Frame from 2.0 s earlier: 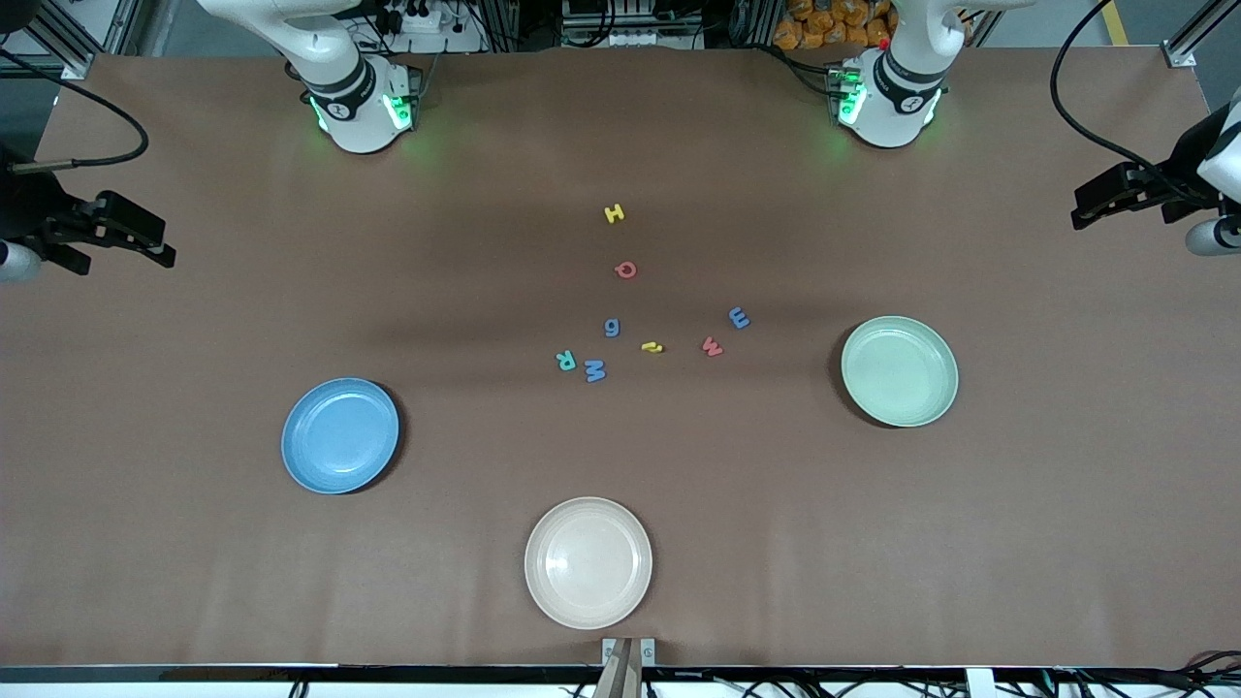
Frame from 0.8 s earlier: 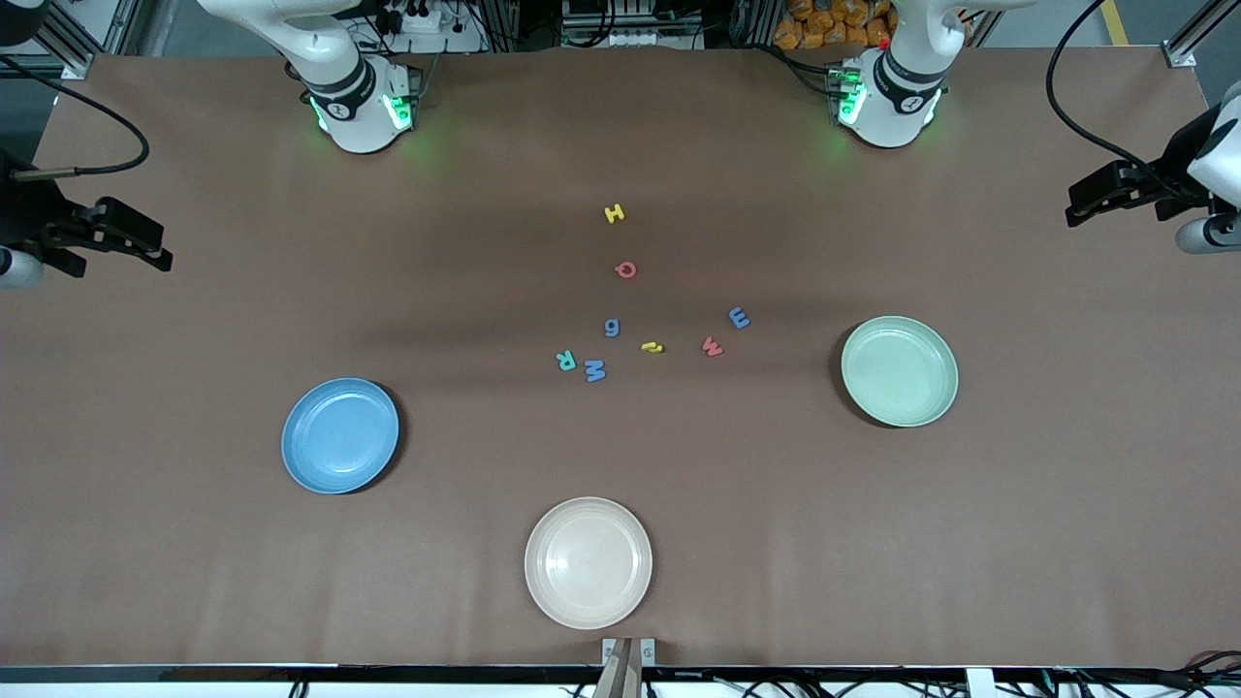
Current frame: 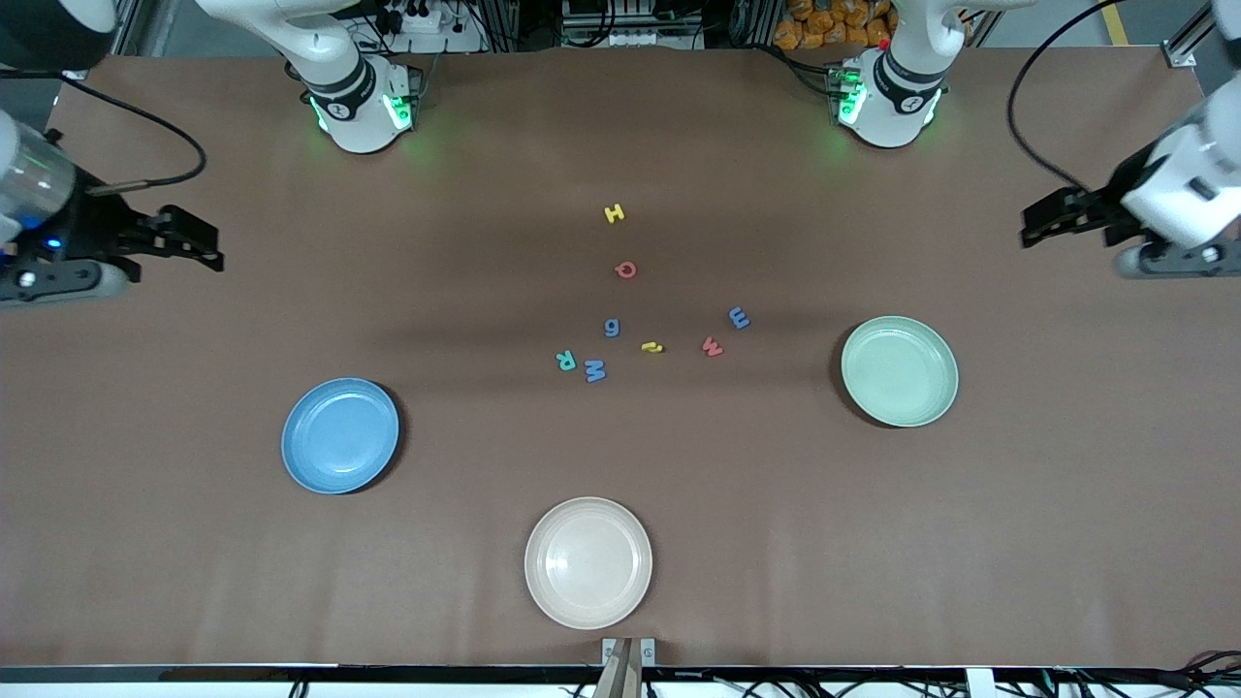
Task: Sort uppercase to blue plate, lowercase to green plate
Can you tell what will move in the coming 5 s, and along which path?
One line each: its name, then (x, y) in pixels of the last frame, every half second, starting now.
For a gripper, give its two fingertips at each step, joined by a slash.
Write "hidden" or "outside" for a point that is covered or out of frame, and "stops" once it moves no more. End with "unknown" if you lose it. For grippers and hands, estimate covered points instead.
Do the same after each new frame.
robot's left gripper: (1022, 244)/(1099, 241) (903, 282)/(972, 275) (837, 313)/(893, 291) (827, 329)/(875, 297) (827, 338)/(873, 305) (824, 344)/(869, 312) (822, 346)/(867, 313) (821, 347)/(866, 315) (816, 353)/(860, 321) (807, 356)/(851, 324) (801, 360)/(842, 325)
robot's right gripper: (146, 275)/(222, 265) (215, 299)/(288, 287) (347, 330)/(415, 325) (448, 350)/(509, 354) (512, 361)/(567, 369) (539, 365)/(591, 371) (557, 365)/(606, 369) (569, 373)/(616, 376) (579, 370)/(623, 371) (579, 372)/(619, 371) (588, 377)/(611, 376)

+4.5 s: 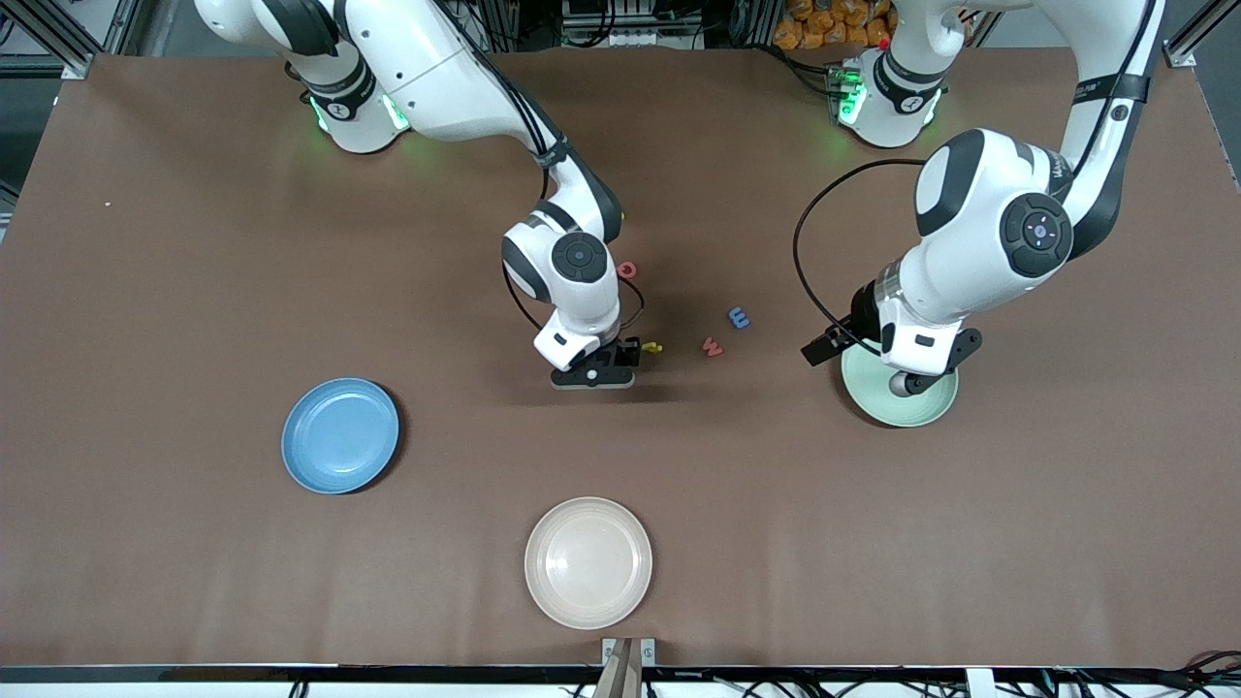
robot's left gripper: (807, 356)/(851, 324) (799, 360)/(841, 325) (780, 369)/(812, 327) (759, 375)/(787, 330) (723, 375)/(748, 330) (693, 375)/(713, 329) (671, 384)/(687, 338) (649, 379)/(665, 335) (643, 374)/(659, 332) stops
robot's right gripper: (579, 372)/(619, 371) (589, 377)/(610, 376) (585, 383)/(604, 382) (518, 395)/(540, 394) (386, 406)/(408, 404) (316, 414)/(337, 411) (302, 420)/(337, 416) (291, 422)/(349, 414) (317, 407)/(380, 396) (350, 381)/(415, 370) (437, 363)/(497, 350)

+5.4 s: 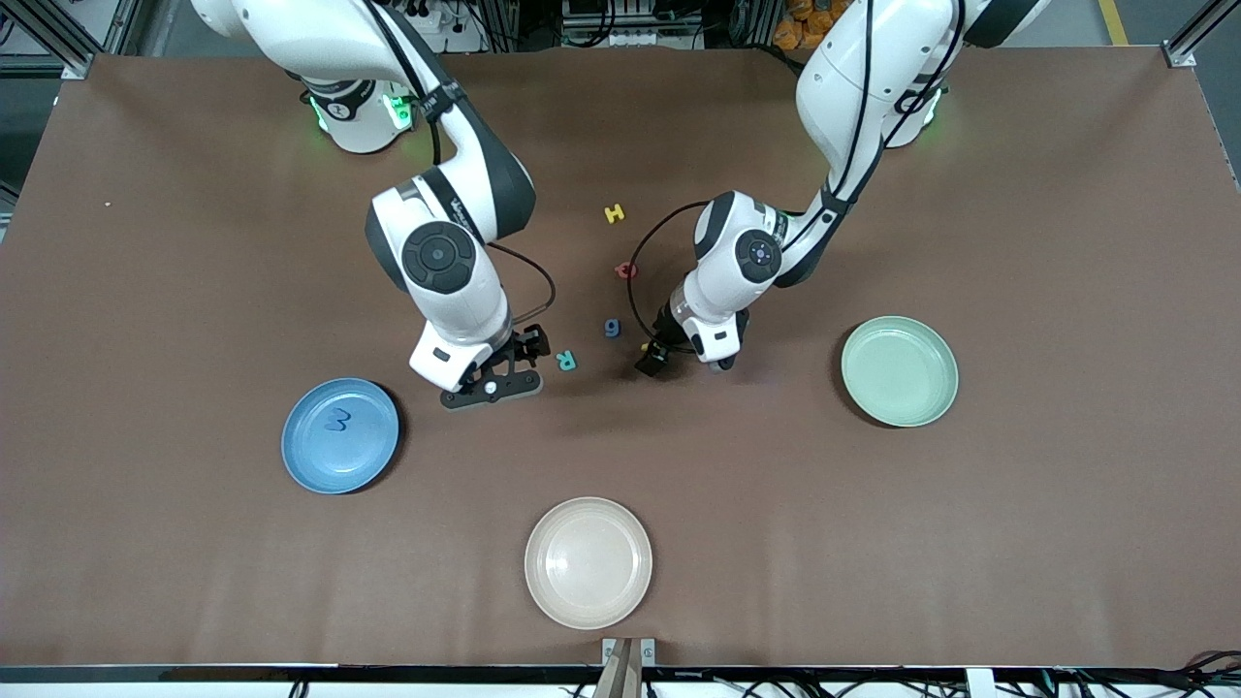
teal letter R: (566, 361) (566, 361) (566, 361) hidden hidden hidden hidden hidden hidden hidden (353, 427)
small yellow lowercase letter: (652, 347) hidden hidden hidden hidden hidden hidden hidden hidden hidden (894, 357)
robot's left gripper: (639, 368)/(654, 331) (639, 364)/(651, 335) (638, 360)/(647, 340) (637, 352)/(640, 347) (637, 352)/(640, 347) (654, 344)/(658, 339) (708, 338)/(714, 334) (799, 336)/(806, 333) (865, 328)/(872, 326) (900, 336)/(907, 335) (887, 345)/(907, 340)
robot's right gripper: (472, 374)/(529, 361) (495, 383)/(549, 373) (510, 377)/(555, 372) (541, 369)/(582, 364) (547, 362)/(585, 354) (547, 362)/(581, 354) (555, 363)/(578, 357) (550, 376)/(565, 373) (445, 404)/(462, 400) (331, 418)/(347, 414) (314, 428)/(353, 416)

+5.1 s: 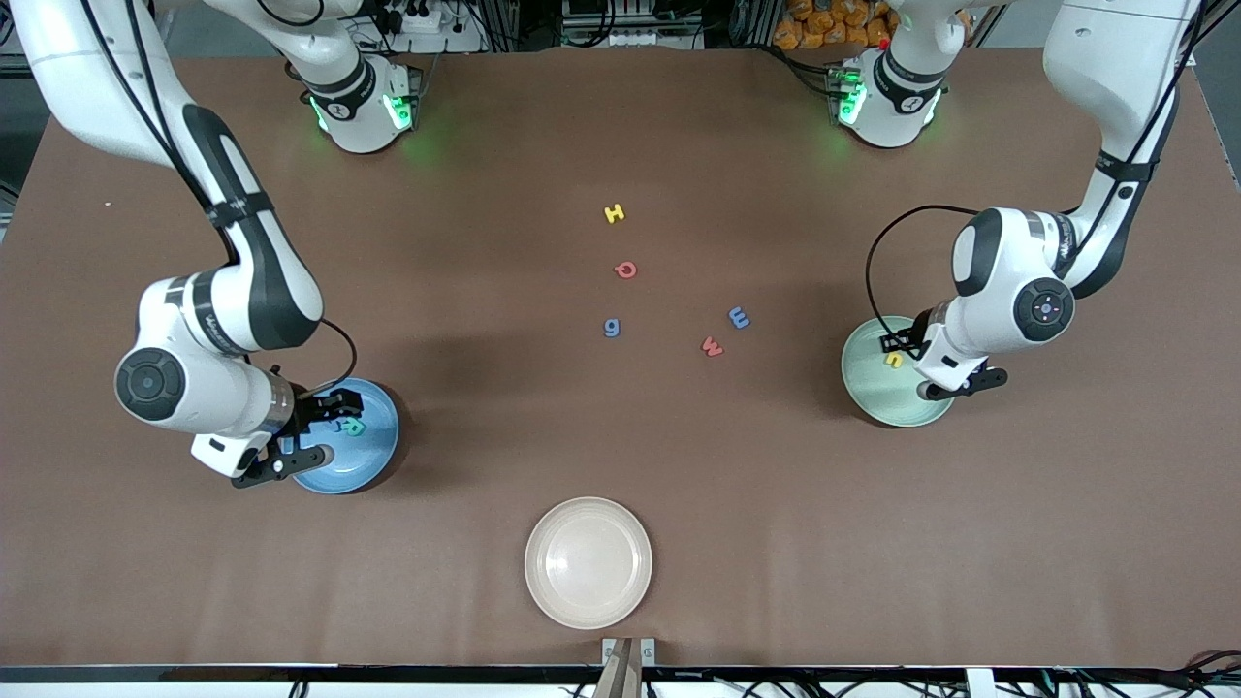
robot's left gripper: (885, 346)/(908, 341) (841, 346)/(866, 335) (798, 340)/(823, 324) (747, 330)/(771, 312) (731, 326)/(754, 309) (733, 330)/(756, 313) (730, 331)/(753, 314) stops
robot's right gripper: (309, 425)/(355, 411) (351, 375)/(410, 364) (363, 319)/(427, 312) (447, 247)/(510, 241) (531, 212)/(586, 205) (559, 194)/(609, 182) (561, 204)/(608, 194) (570, 214)/(616, 206) (583, 219)/(627, 211) (589, 221)/(631, 215) (599, 222)/(631, 217)

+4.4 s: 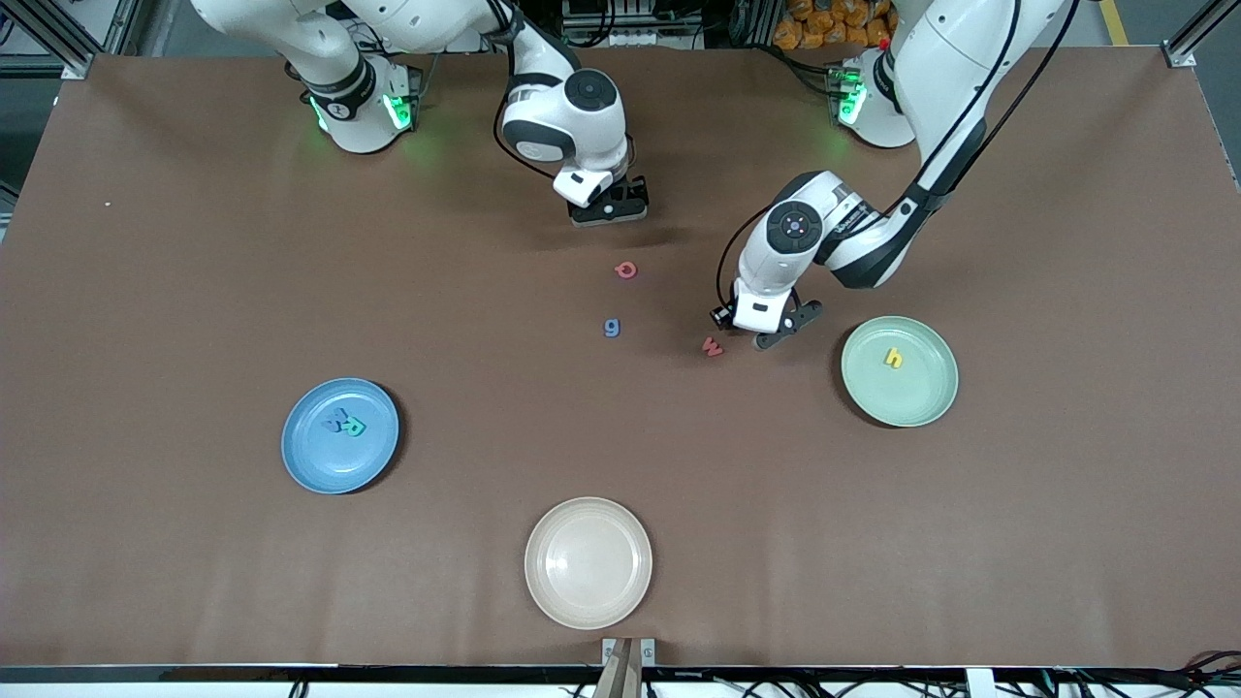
robot's left gripper: (725, 325)/(747, 311) (727, 324)/(744, 314) (730, 323)/(742, 316) (734, 324)/(746, 318) (767, 329)/(779, 323) (801, 333)/(814, 328) (850, 339)/(865, 335) (879, 343)/(896, 340) (862, 344)/(898, 336) (827, 354)/(860, 343) (775, 357)/(805, 343)
robot's right gripper: (588, 221)/(630, 215) (597, 222)/(633, 216) (602, 222)/(629, 217) (605, 224)/(625, 220) (607, 229)/(623, 226) (582, 285)/(599, 282) (522, 336)/(540, 333) (444, 367)/(463, 362) (327, 397)/(346, 390) (319, 419)/(338, 413) (301, 431)/(341, 418)

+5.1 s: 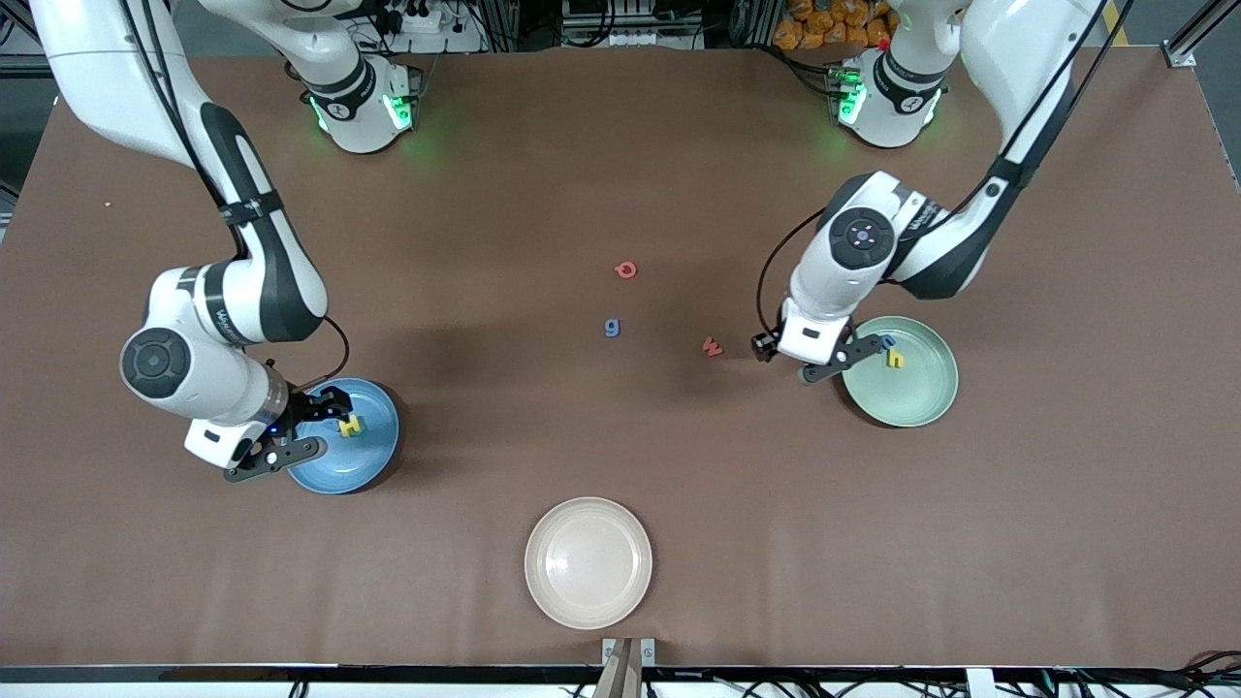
robot's left gripper: (765, 358)/(794, 344) (715, 351)/(742, 337) (705, 355)/(731, 340) (701, 359)/(727, 345) (699, 358)/(724, 344) (700, 359)/(721, 347) (700, 357)/(715, 350) (702, 356)/(714, 350) (731, 353)/(745, 347) (767, 353)/(782, 349) (841, 354)/(857, 353)
robot's right gripper: (294, 432)/(341, 416) (281, 412)/(339, 390) (307, 369)/(370, 354) (392, 321)/(455, 310) (495, 277)/(554, 266) (552, 271)/(602, 255) (577, 280)/(618, 262) (596, 277)/(634, 260) (608, 283)/(643, 264) stops

